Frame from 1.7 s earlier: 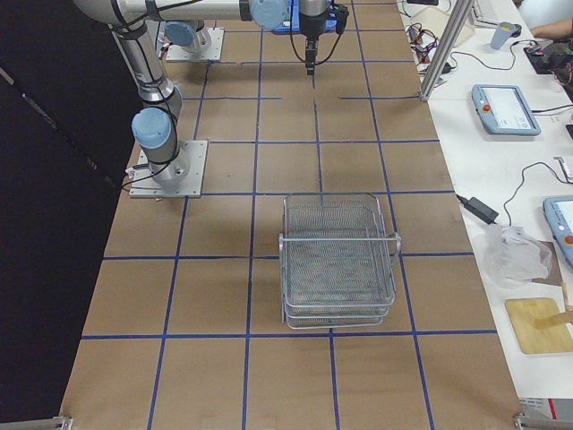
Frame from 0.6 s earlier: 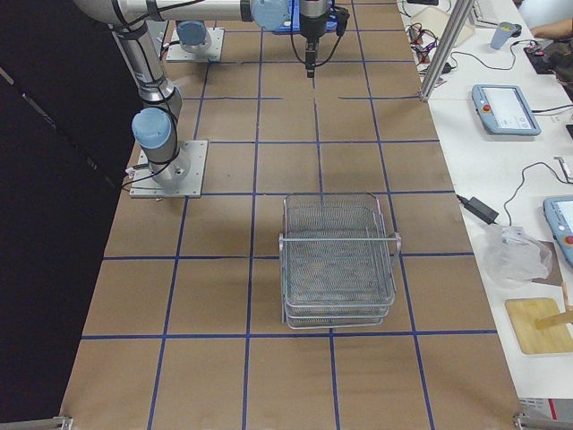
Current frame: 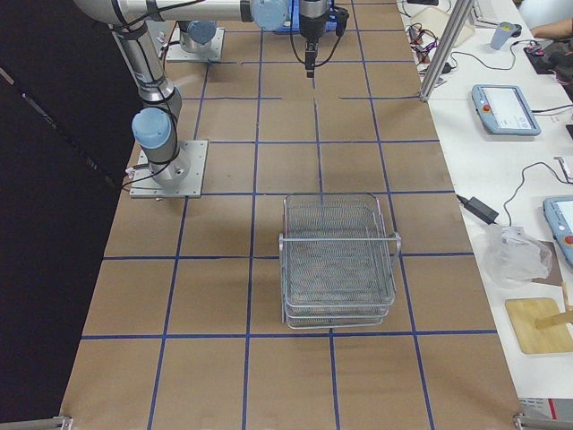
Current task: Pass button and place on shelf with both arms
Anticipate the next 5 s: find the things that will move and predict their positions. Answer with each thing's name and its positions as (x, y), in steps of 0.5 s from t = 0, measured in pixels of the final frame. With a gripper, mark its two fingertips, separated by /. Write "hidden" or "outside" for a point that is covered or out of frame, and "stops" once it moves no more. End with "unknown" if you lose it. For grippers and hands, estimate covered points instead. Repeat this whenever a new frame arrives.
red-capped push button: hidden hidden hidden hidden hidden hidden (306, 58) (307, 54) (307, 50) (305, 46) (302, 43)
robot's left gripper: (310, 3)/(309, 13) (308, 11)/(307, 20) (309, 15)/(308, 20) (312, 10)/(311, 14) (315, 18)/(313, 22) (313, 42)/(314, 44) (306, 53)/(313, 51) (303, 47)/(312, 44) (307, 42)/(318, 39) (302, 41)/(313, 39) (296, 34)/(308, 32)
robot's right gripper: (313, 60)/(310, 78) (313, 60)/(310, 78) (313, 60)/(310, 78) (312, 61)/(310, 79) (312, 61)/(310, 78) (314, 51)/(313, 73) (312, 56)/(325, 77) (303, 47)/(324, 66) (280, 38)/(308, 46) (282, 35)/(311, 36) (282, 39)/(311, 40)

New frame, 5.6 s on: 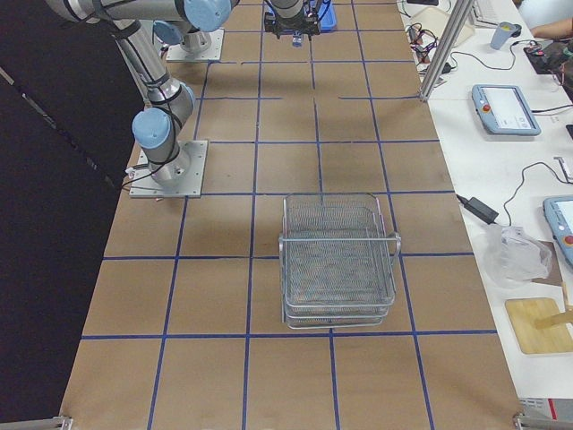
red-capped push button: (297, 39) (296, 37) (296, 35) (295, 34) (295, 34) (299, 48) (309, 86) (320, 125) (326, 164) (331, 203) (330, 212)
robot's left gripper: (295, 34)/(307, 32) (295, 32)/(307, 29) (294, 30)/(306, 28) (294, 30)/(306, 27) (293, 28)/(305, 25) (290, 26)/(308, 22) (295, 21)/(321, 12) (314, 25)/(337, 15) (316, 31)/(334, 27) (307, 10)/(314, 18) outside/(309, 0)
robot's right gripper: (281, 37)/(310, 39) (280, 40)/(309, 43) (278, 37)/(306, 40) (281, 36)/(306, 37) (291, 37)/(302, 37) (292, 37)/(303, 36) (293, 51)/(304, 51) (314, 117)/(325, 119) (324, 179)/(335, 181) (325, 208)/(336, 211) (321, 211)/(343, 218)

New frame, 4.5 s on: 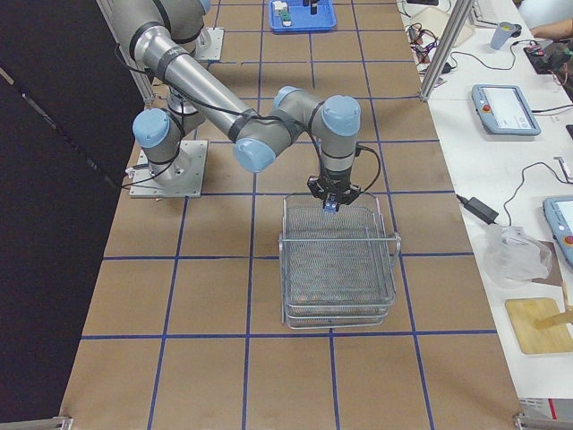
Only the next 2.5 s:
robot's left gripper: (307, 11)/(314, 18) outside/(309, 1) outside outside stops
robot's right gripper: (325, 207)/(336, 210) (322, 212)/(342, 218) (319, 185)/(348, 195) (313, 126)/(335, 141) (317, 78)/(329, 94) (319, 57)/(320, 76)

